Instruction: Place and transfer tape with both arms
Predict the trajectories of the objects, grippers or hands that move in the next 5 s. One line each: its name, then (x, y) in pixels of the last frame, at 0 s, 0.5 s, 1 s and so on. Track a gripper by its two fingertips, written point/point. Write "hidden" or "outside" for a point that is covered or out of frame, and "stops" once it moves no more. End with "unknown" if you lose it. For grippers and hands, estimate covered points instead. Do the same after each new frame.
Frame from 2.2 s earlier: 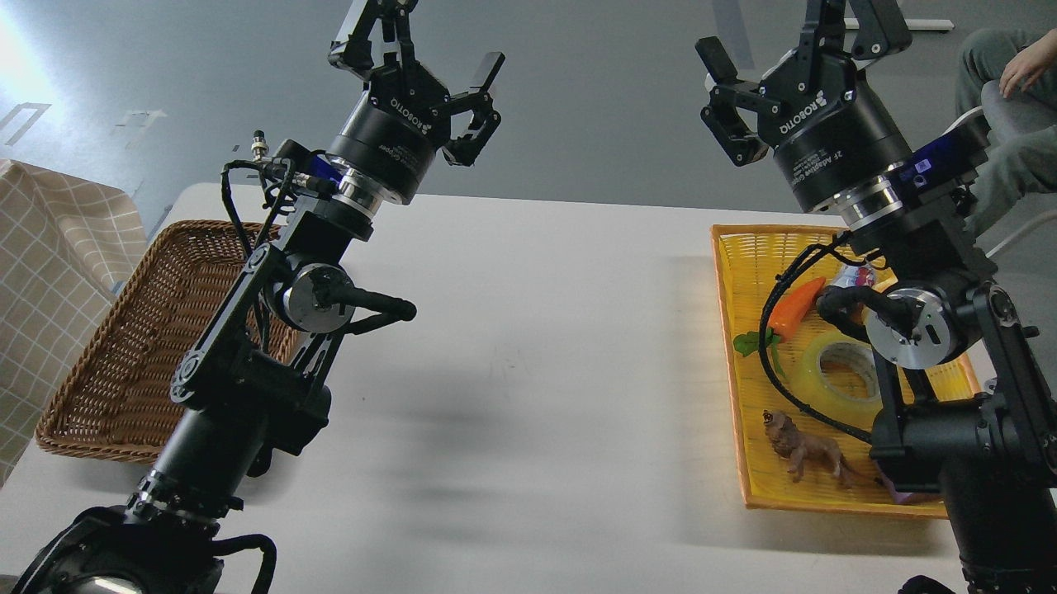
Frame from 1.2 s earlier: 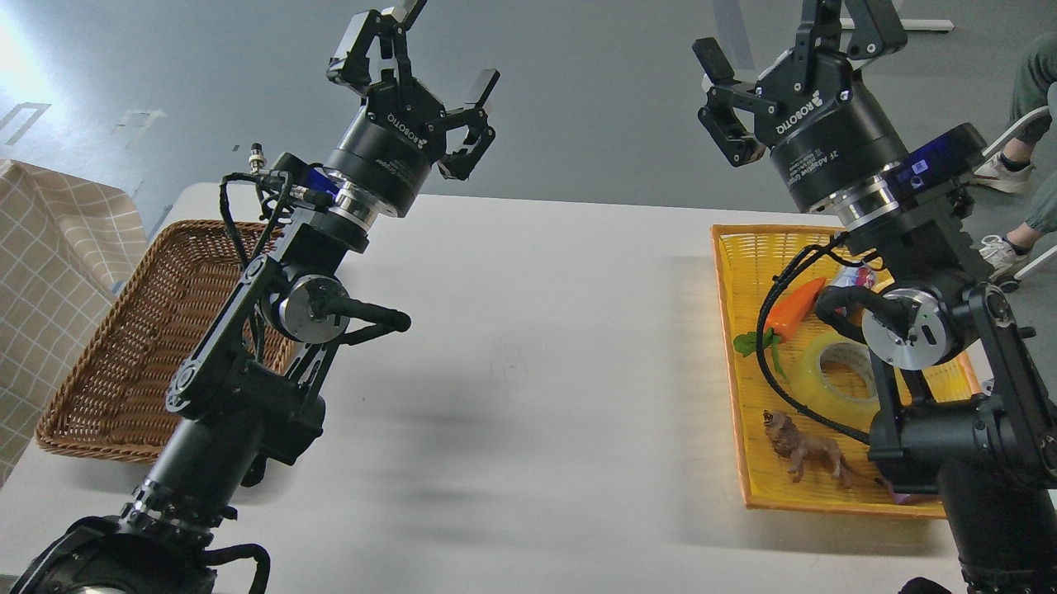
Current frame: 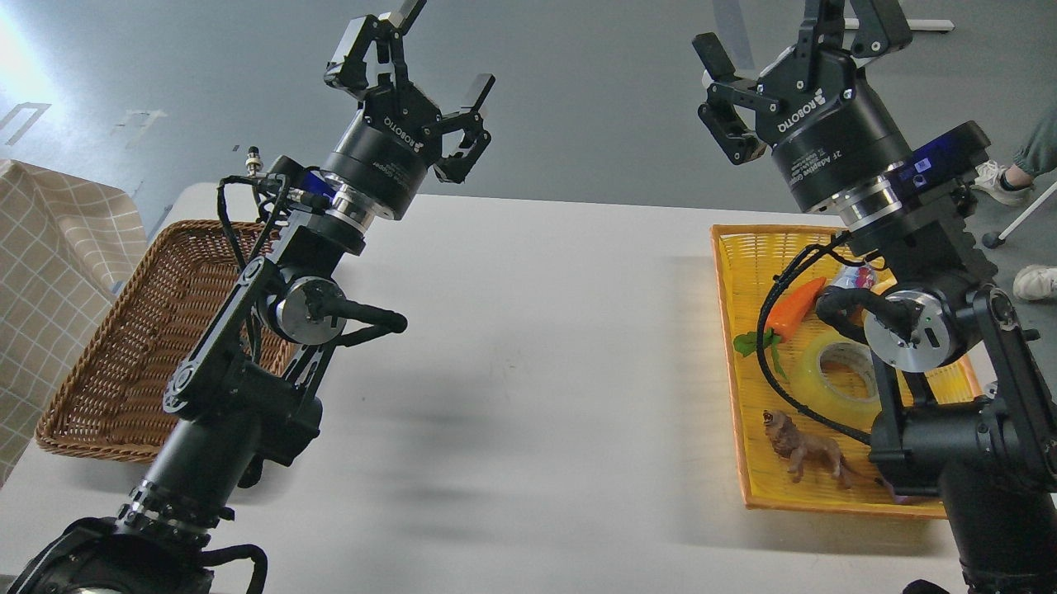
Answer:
robot's left gripper: outside/(482, 71) outside/(480, 71) (415, 6)/(479, 77) (421, 16)/(482, 87) (409, 15)/(467, 87) (412, 14)/(470, 86) (414, 20)/(468, 92) (413, 27)/(468, 97) stops
robot's right gripper: outside/(706, 29) outside/(706, 33) outside/(743, 38) (930, 50)/(943, 108) (992, 169)/(1033, 208) (989, 254)/(1051, 276) (928, 309)/(1003, 314) (877, 349)/(944, 346) (861, 344)/(925, 344) (854, 355)/(912, 357) (856, 363)/(907, 366)

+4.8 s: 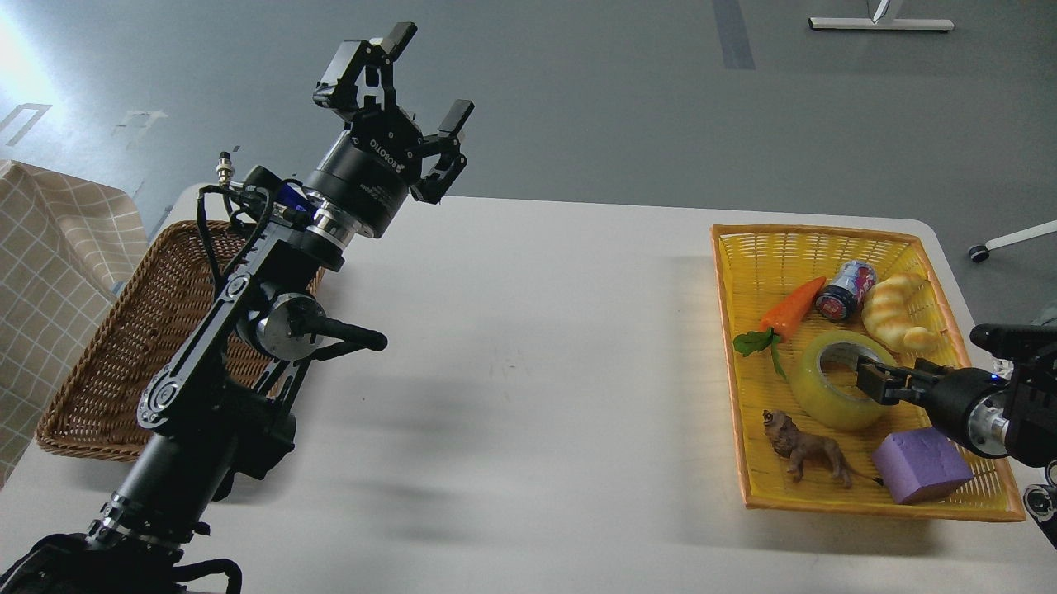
yellow tape roll: (847, 378) (847, 378) (852, 376) (843, 348) (811, 259) (680, 222) (581, 291) (557, 324) (561, 330) (566, 341) (570, 342)
robot's left gripper: (407, 27)/(462, 98) (405, 28)/(460, 98) (401, 26)/(456, 97) (393, 29)/(448, 99) (395, 31)/(450, 101) (399, 31)/(453, 101) (386, 32)/(440, 102) (385, 31)/(439, 101) (383, 31)/(437, 102) stops
robot's right gripper: (860, 362)/(911, 365) (857, 365)/(899, 369) (886, 368)/(886, 368) (877, 351)/(877, 351) (874, 233)/(874, 233) (657, 206)/(657, 206) (600, 280)/(600, 280) (580, 307)/(580, 307) (587, 313)/(587, 313) (566, 318)/(614, 308) (563, 289)/(625, 280)

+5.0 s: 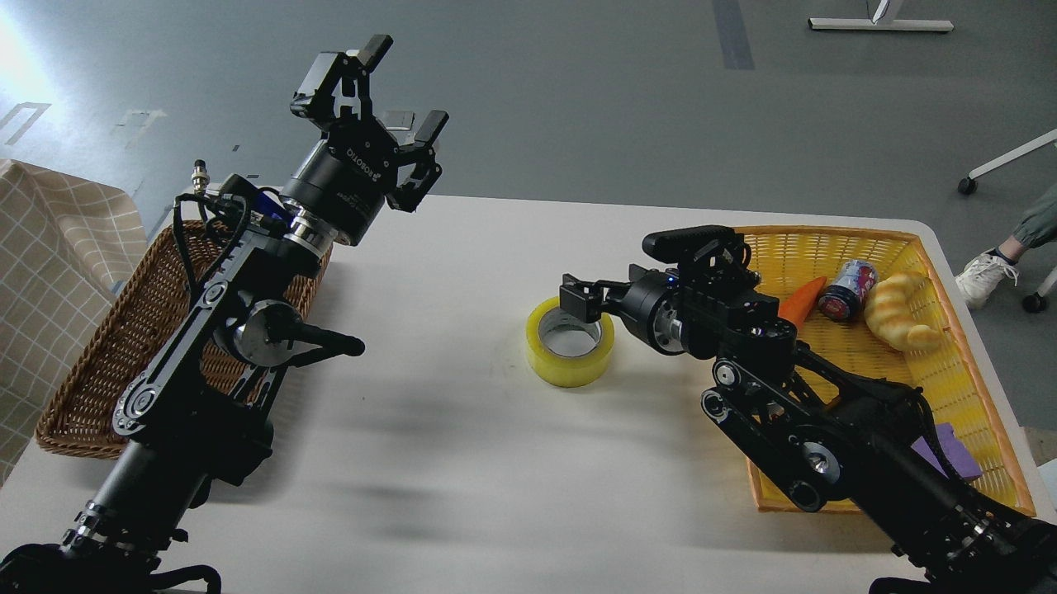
robot's left gripper: (382, 39)/(436, 108) (373, 32)/(429, 101) (408, 18)/(469, 89) (420, 10)/(486, 81) outside/(477, 61) (558, 179)/(508, 177) (547, 230)/(497, 215) (562, 253)/(512, 234) (582, 285)/(529, 253) (581, 305)/(533, 269) (565, 328)/(518, 294)
robot's right gripper: (563, 283)/(626, 275) (639, 71)/(686, 112) outside/(718, 45) outside/(726, 35) outside/(722, 43) outside/(725, 31) outside/(732, 40) outside/(751, 49) outside/(753, 51) outside/(757, 68) outside/(763, 85)

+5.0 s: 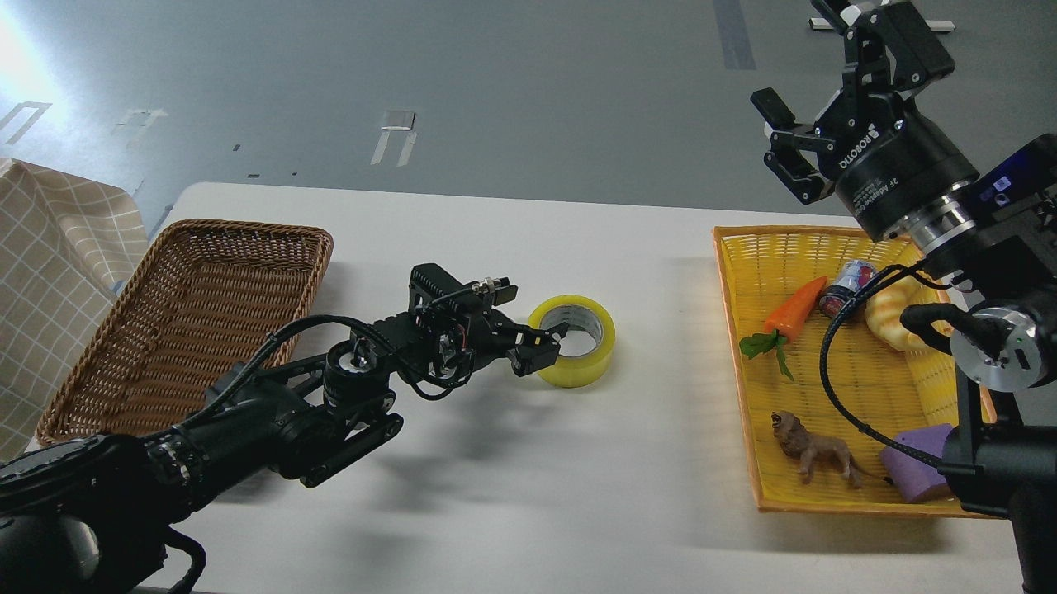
yellow tape roll: (570, 342) (570, 342) (567, 344) (550, 323) (474, 221) (329, 179) (208, 238) (170, 281) (172, 301) (180, 316) (182, 317)
robot's left gripper: (564, 327)/(518, 293) (560, 328)/(538, 312) (550, 326)/(550, 326) (545, 302)/(545, 302) (460, 198)/(460, 198) (307, 152)/(307, 152) (169, 210)/(169, 210) (128, 278)/(128, 278) (143, 282)/(136, 280) (165, 287)/(103, 272) (190, 116)/(153, 145)
robot's right gripper: outside/(762, 83) (828, 48)/(773, 131) (857, 86)/(802, 163) (856, 94)/(802, 170) (855, 96)/(802, 172) (844, 102)/(794, 177) (828, 112)/(780, 186) stops

